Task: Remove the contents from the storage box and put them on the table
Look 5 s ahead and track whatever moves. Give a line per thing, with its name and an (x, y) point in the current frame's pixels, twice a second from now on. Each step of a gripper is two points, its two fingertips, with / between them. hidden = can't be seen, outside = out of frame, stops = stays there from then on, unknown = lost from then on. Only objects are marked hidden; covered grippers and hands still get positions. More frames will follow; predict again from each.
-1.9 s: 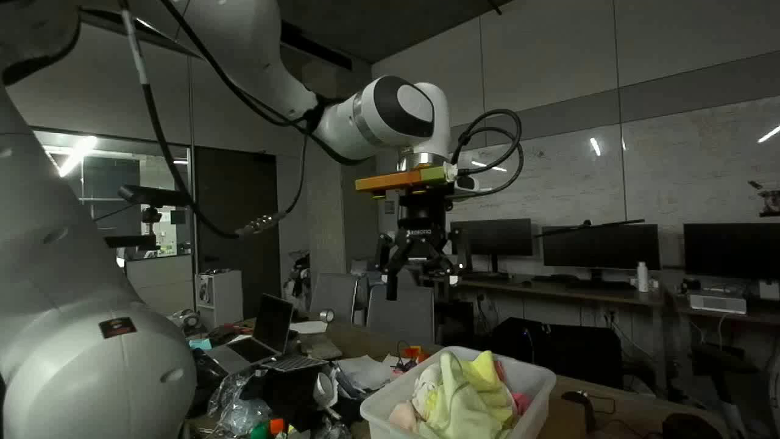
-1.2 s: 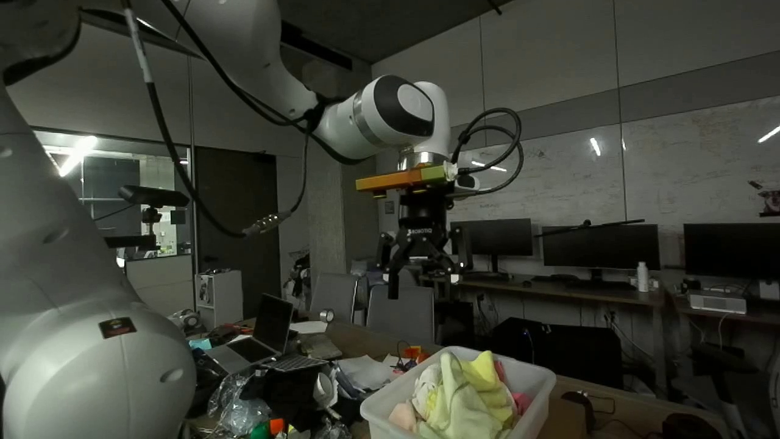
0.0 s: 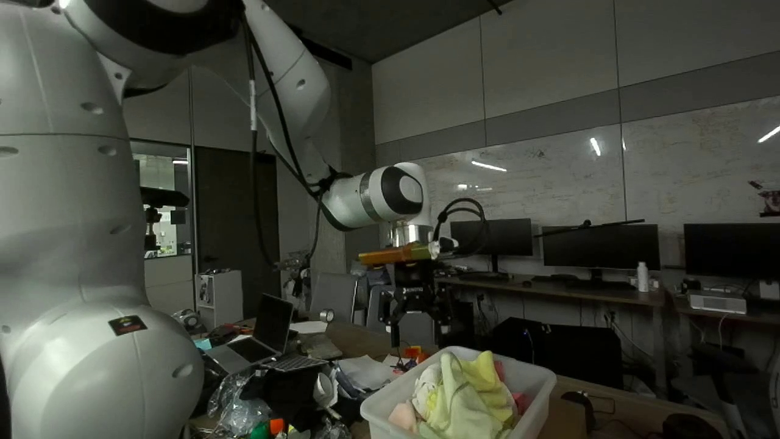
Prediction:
pale green cloth: (463, 402) (463, 402) (463, 402) (463, 402) (463, 402) (463, 402) (463, 402) (463, 401) (463, 393) (461, 355) (433, 294)
gripper: (442, 346)/(399, 346) (452, 364)/(408, 363) (466, 356)/(421, 355) (477, 363)/(431, 362) (481, 361)/(437, 361) (489, 370)/(444, 372) (487, 391)/(448, 392) (475, 397)/(461, 397) (472, 372)/(471, 373) (477, 309)/(475, 310) (441, 243)/(439, 244)

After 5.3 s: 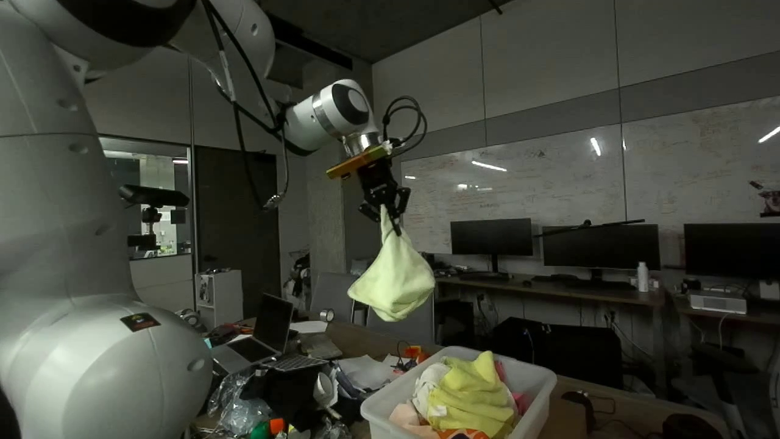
pale green cloth: (392, 274) (365, 293) (370, 329) hidden hidden hidden hidden hidden hidden hidden hidden
gripper: (400, 235)/(398, 235) (374, 251)/(372, 252) (382, 260)/(374, 262) (400, 260)/(375, 270) (434, 283)/(401, 294) (462, 323)/(425, 329) (466, 344)/(428, 347) (477, 358)/(437, 360) (478, 366)/(438, 369) (486, 372)/(446, 375) (484, 381)/(443, 380)

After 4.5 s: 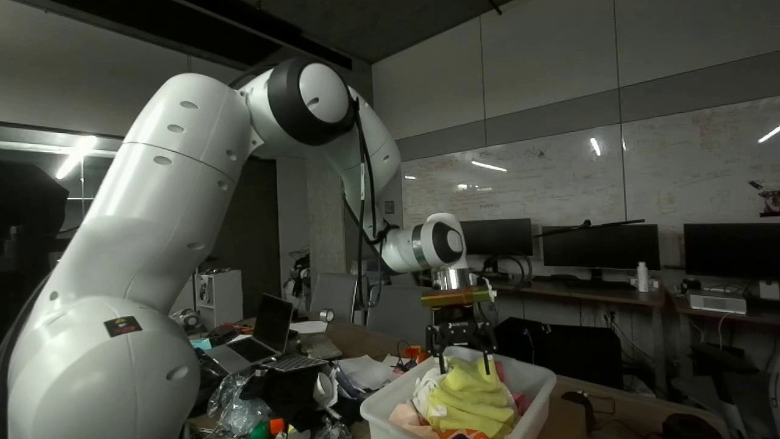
bright yellow cloth: (472, 395) (471, 398) (471, 401) (472, 400) (471, 388) (466, 343) (444, 302) (396, 268) (344, 246) (310, 238) (298, 230)
peach printed shirt: (439, 422) (439, 422) (439, 422) (440, 422) (443, 416) (451, 395) (443, 371) (411, 346) (368, 329) (324, 317) (294, 308)
white cloth: (439, 390) (439, 393) (439, 396) (442, 393) (444, 390) hidden hidden hidden (371, 252) (336, 248) hidden
gripper: (487, 372)/(446, 375) (483, 382)/(443, 381) (481, 394)/(446, 393) (471, 399)/(459, 398) (477, 380)/(472, 380) (482, 324)/(478, 324) (450, 262)/(446, 262) (418, 221)/(414, 221) (359, 207)/(355, 207) (325, 204)/(322, 203) (313, 190)/(309, 188)

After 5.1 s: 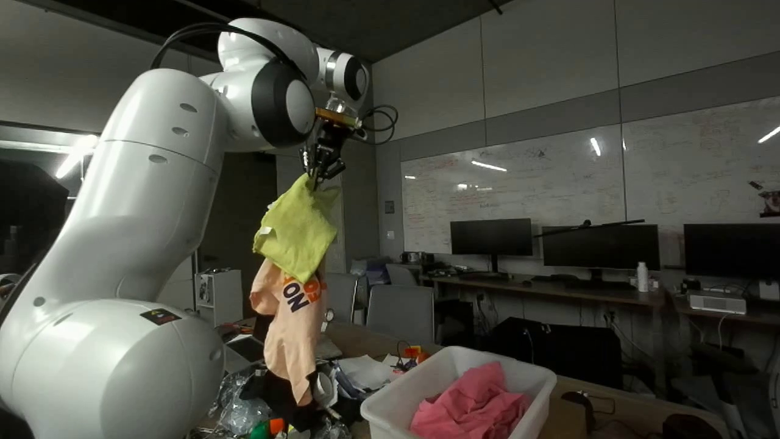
bright yellow cloth: (296, 229) (318, 338) (338, 432) hidden hidden hidden hidden hidden hidden hidden hidden
gripper: (313, 191)/(310, 190) (312, 213)/(308, 213) (337, 216)/(316, 215) (405, 220)/(371, 225) (466, 259)/(431, 266) (474, 309)/(438, 315) (483, 340)/(446, 345) (492, 356)/(453, 361) (491, 361)/(453, 366) (493, 369)/(454, 372) (500, 392)/(460, 394)

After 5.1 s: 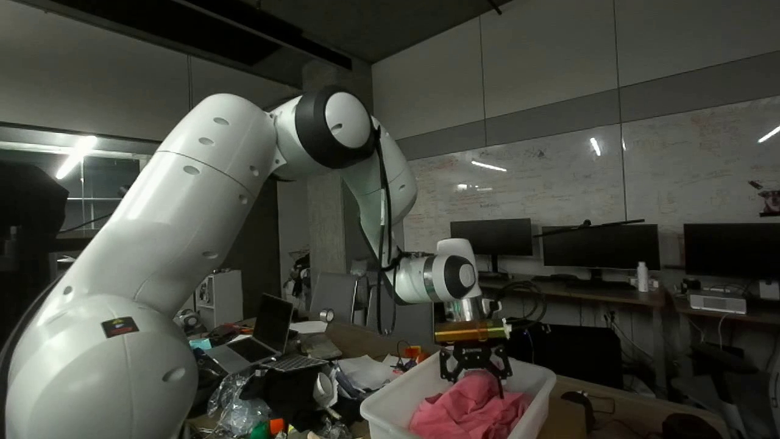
pink cloth: (470, 410) (471, 410) (472, 411) (456, 367) (441, 324) (386, 303) (341, 299) (349, 296) hidden hidden hidden
gripper: (500, 395)/(460, 397) (493, 408)/(460, 410) (490, 400)/(479, 401) (499, 341)/(498, 341) (468, 263)/(467, 264) (387, 228)/(386, 229) (344, 242)/(343, 242) (354, 244)/(353, 244) (374, 242)/(361, 246) (407, 242)/(376, 257) (430, 256)/(391, 272)

